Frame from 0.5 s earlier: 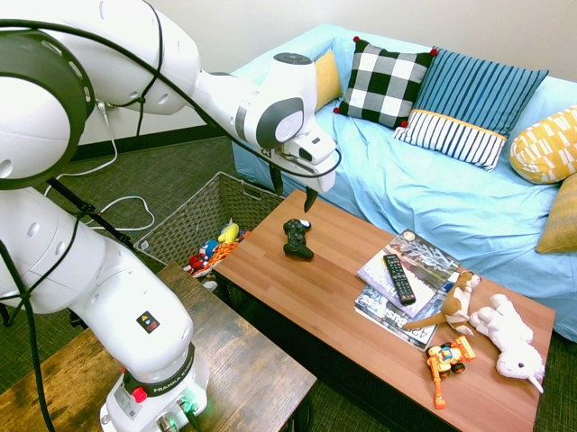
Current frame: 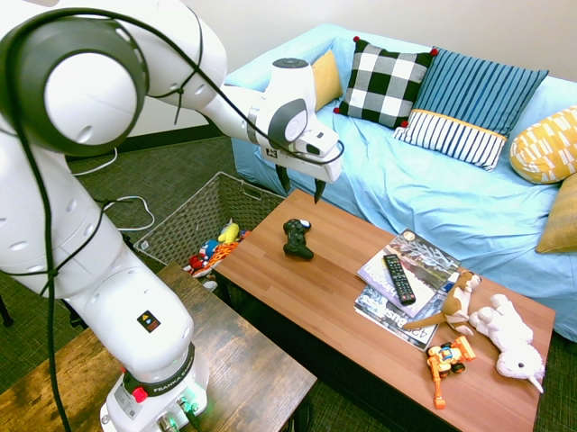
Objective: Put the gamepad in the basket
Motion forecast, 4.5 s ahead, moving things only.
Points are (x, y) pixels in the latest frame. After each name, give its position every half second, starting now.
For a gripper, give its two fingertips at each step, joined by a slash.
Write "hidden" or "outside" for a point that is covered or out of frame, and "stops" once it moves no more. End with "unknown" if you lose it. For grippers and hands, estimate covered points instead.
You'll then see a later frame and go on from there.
black gamepad: (298, 239) (298, 239) (298, 239) (298, 239) (298, 240) (298, 238) (289, 211) (239, 198) (219, 211) (221, 221)
robot gripper: (288, 192)/(316, 203) (285, 208)/(312, 214) (282, 225)/(309, 226) (284, 234)/(311, 237) (286, 239)/(311, 240) (289, 239)/(307, 239) (280, 212)/(297, 213) (232, 200)/(248, 202) (212, 213)/(227, 215) (213, 222)/(228, 223)

